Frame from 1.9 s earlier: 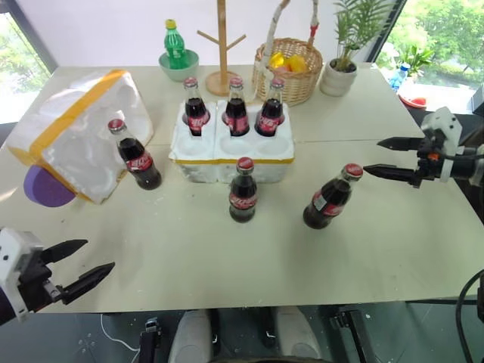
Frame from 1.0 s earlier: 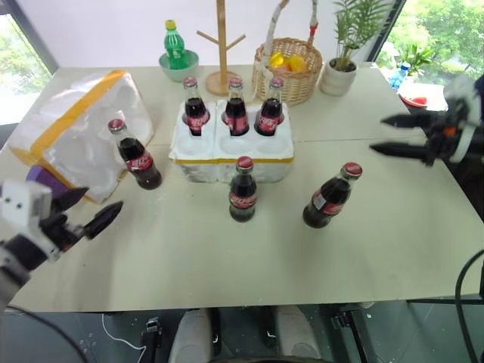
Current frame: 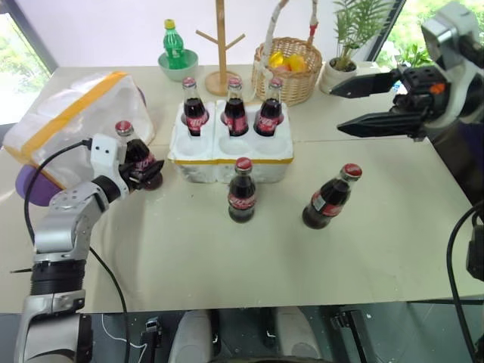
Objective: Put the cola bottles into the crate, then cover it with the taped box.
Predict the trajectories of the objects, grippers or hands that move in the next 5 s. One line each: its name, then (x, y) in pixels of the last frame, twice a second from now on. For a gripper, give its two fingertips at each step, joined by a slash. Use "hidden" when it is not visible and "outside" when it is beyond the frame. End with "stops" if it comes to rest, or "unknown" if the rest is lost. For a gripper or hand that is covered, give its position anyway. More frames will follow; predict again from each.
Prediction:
glass cola bottle: (141, 157) (145, 103) (175, 104) (194, 130) (194, 138) stops
glass cola bottle: (244, 192) (244, 192) (244, 192) (244, 192) (244, 192) (244, 192) (244, 192) (238, 188) (240, 92) (241, 124) (238, 137)
left gripper: (142, 153)/(164, 161) (159, 107)/(180, 119) (189, 108)/(204, 123) (202, 118)/(214, 139) (196, 123)/(205, 152) (231, 163)/(236, 195) (249, 179)/(250, 211) (249, 177)/(254, 200) (251, 85)/(263, 98) (249, 110)/(262, 126) (237, 86)/(256, 111)
right gripper: (330, 92)/(337, 128) (331, 96)/(333, 129) (334, 101)/(331, 132) (338, 98)/(331, 129) (343, 96)/(336, 125) (343, 99)/(336, 128) (343, 104)/(335, 134) (340, 112)/(335, 143) (337, 112)/(334, 145) (343, 106)/(337, 138) (363, 111)/(354, 141)

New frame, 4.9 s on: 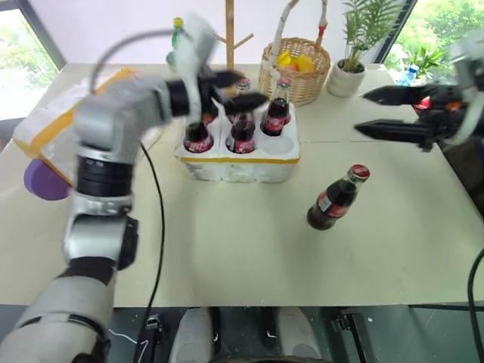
glass cola bottle: (330, 199) (330, 199) (330, 199) (330, 160) (297, 122) (272, 137) stops
white foam box with yellow tape: (82, 136) (82, 136) (82, 136) (82, 136) (82, 136) (82, 136) (82, 136) (82, 136) (79, 133) (146, 55) (207, 51)
left gripper: (244, 76)/(268, 98) (209, 124)/(210, 159) (198, 137)/(193, 176) (190, 132)/(192, 169) (183, 131)/(189, 167) (167, 135)/(177, 169) outside (32, 175)/(53, 195) (31, 171)/(44, 186) (78, 83)/(89, 98) (127, 50)/(139, 67)
right gripper: (361, 96)/(353, 127) (370, 170)/(356, 196) (349, 193)/(329, 212) (324, 153)/(302, 170) (286, 119)/(271, 135) (263, 117)/(252, 138) (346, 83)/(331, 112) (351, 70)/(339, 106) (354, 71)/(342, 107) (361, 79)/(351, 113) (365, 85)/(354, 118)

